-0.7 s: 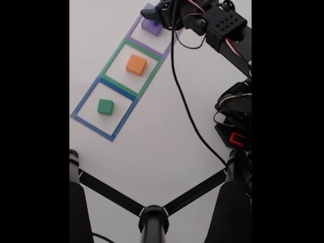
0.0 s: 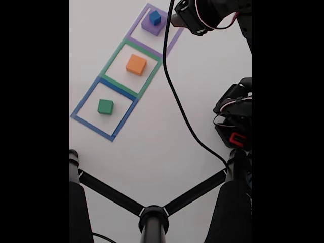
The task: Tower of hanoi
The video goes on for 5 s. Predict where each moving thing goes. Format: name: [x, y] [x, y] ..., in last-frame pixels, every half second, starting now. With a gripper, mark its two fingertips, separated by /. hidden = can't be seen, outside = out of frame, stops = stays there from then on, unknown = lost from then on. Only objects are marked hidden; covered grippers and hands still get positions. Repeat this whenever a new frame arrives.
green cube: [105, 107] [105, 107] [105, 107] [105, 107] [105, 107] [105, 107] [105, 107] [106, 105] [106, 103] [105, 97] [116, 70]
black robot gripper: [171, 20]/[188, 0] [152, 57]/[165, 31] [134, 94]/[143, 62] [120, 116]/[126, 80] [111, 123]/[114, 88] [102, 130]/[103, 96] [99, 128]/[100, 98] [98, 118]/[101, 96] [98, 110]/[102, 94] [98, 104]/[101, 88] [107, 79]/[114, 60]

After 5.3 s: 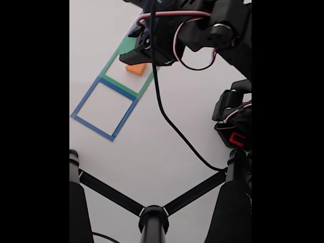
green cube: [129, 46] [150, 36] [148, 41] [141, 51] [136, 58] [135, 60] stops
black robot gripper: [119, 58]/[128, 35] [141, 46]/[152, 25] [139, 49]/[151, 32] [132, 57]/[142, 42] [126, 62]/[136, 49] [125, 64]/[135, 51] [124, 65]/[135, 50] [123, 67]/[135, 50] [128, 59]/[141, 42] [142, 34]/[156, 21] [156, 10]/[171, 0]

